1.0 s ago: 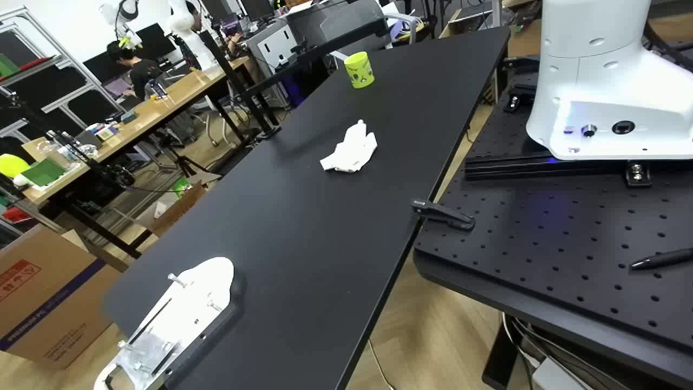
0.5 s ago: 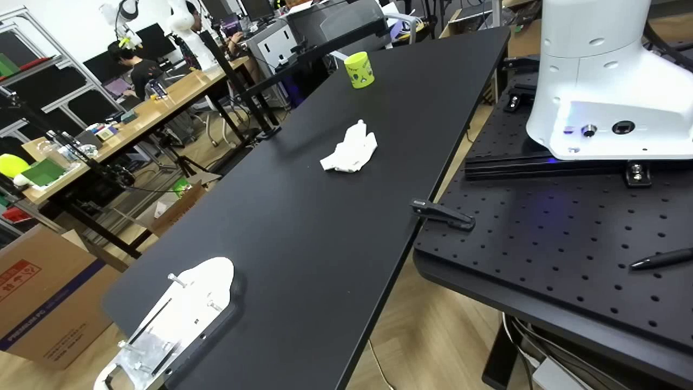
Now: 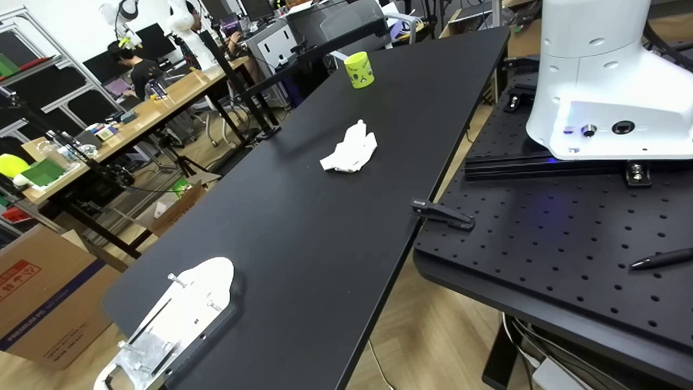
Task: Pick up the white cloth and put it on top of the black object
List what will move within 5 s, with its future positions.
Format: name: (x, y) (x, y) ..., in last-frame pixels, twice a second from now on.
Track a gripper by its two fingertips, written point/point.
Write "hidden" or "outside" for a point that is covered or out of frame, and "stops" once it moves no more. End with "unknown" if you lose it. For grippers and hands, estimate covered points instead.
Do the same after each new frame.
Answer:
white cloth: (351, 149) (351, 149) (351, 149) (351, 149) (351, 149) (351, 149) (350, 150) (348, 151) (342, 148) (331, 134) (318, 92)
black robot gripper: outside (361, 31)/(383, 10) (357, 59)/(379, 36) (353, 89)/(375, 65) (349, 119)/(370, 93) (343, 133)/(367, 108) (338, 148)/(365, 124) (337, 163)/(364, 140) (339, 157)/(352, 146) (325, 140)/(338, 128) (308, 95)/(321, 84)

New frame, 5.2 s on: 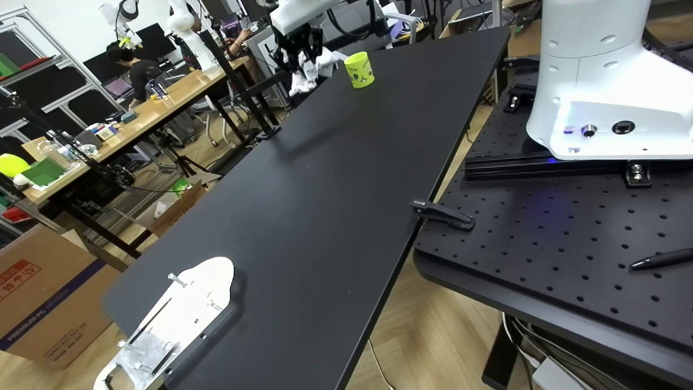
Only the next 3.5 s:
white cloth: (312, 70) (317, 13) (332, 2) (342, 12) (348, 25) (351, 31) stops
black robot gripper: (300, 71)/(314, 61) outside outside outside outside (341, 33)/(361, 15) (325, 30)/(352, 7) (316, 25)/(344, 1)

